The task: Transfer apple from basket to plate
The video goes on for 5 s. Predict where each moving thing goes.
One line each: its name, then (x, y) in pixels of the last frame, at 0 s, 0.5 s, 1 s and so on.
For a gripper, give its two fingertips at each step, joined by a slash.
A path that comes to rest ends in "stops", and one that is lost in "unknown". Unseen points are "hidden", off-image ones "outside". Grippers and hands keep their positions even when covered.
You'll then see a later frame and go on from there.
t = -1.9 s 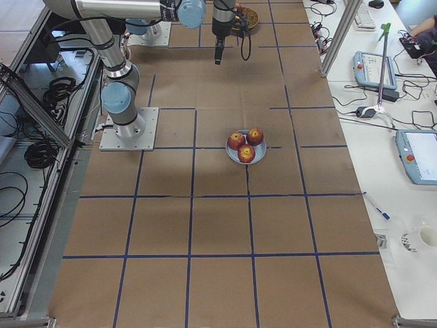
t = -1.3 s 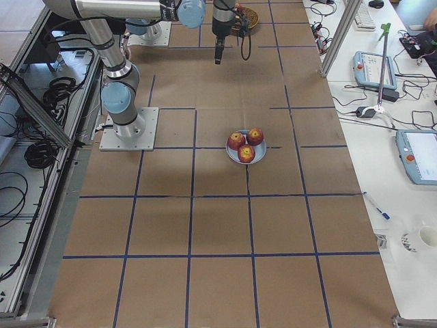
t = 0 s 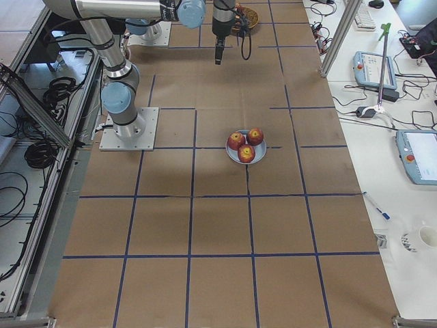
robot's left gripper: outside outside outside outside/(230, 8) (237, 6)/(235, 14) (242, 13)/(240, 21) (243, 15)/(241, 23) (241, 18)/(238, 25) (241, 20)/(239, 27) (244, 21)/(242, 26) (248, 21)/(248, 27)

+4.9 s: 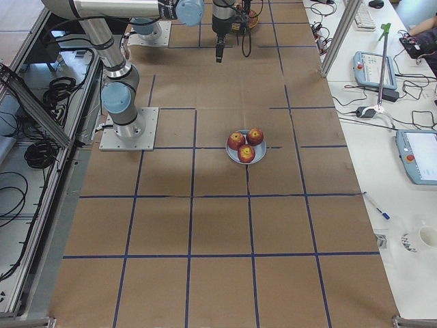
red-yellow apple: (251, 16) (247, 40) (242, 64) (243, 66) (244, 68) stops
robot's left gripper: (248, 18)/(247, 24) (247, 43)/(247, 49) (244, 63)/(244, 70) (245, 67)/(245, 73) (245, 67)/(245, 74) (245, 66)/(245, 75) (246, 52)/(248, 62) (238, 8)/(237, 17) outside outside outside
robot's right gripper: (221, 48)/(219, 62) (221, 48)/(219, 62) (221, 48)/(219, 62) (221, 48)/(219, 62) (221, 48)/(219, 62) (221, 48)/(219, 62) (221, 48)/(219, 62) (224, 46)/(222, 60) (233, 40)/(231, 54) (245, 33)/(243, 45) (246, 40)/(245, 52)

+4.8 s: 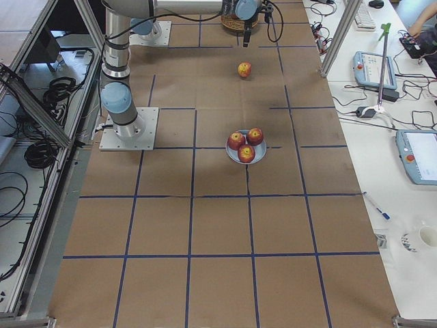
red-yellow apple: (244, 70) (244, 70) (244, 70) (245, 70) (245, 70) (251, 61) (255, 71) (256, 88) (252, 110) (249, 130) (249, 132)
robot's right gripper: (247, 35)/(245, 47) (247, 47)/(246, 57) (249, 58)/(249, 68) (247, 64)/(248, 75) (248, 67)/(248, 74) (254, 59)/(254, 65) (259, 57)/(260, 64) (256, 91)/(260, 100) (253, 118)/(258, 127) (250, 126)/(255, 134) (250, 129)/(254, 138)

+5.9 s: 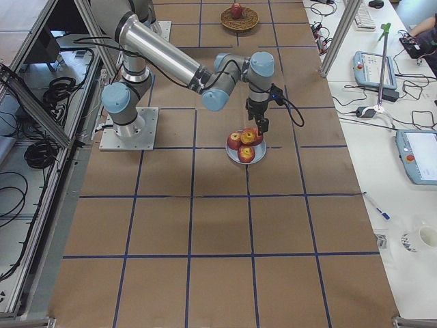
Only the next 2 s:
robot's right gripper: (251, 121)/(259, 135) (249, 91)/(256, 107) (236, 60)/(240, 74) (230, 48)/(232, 61) (230, 47)/(232, 60)

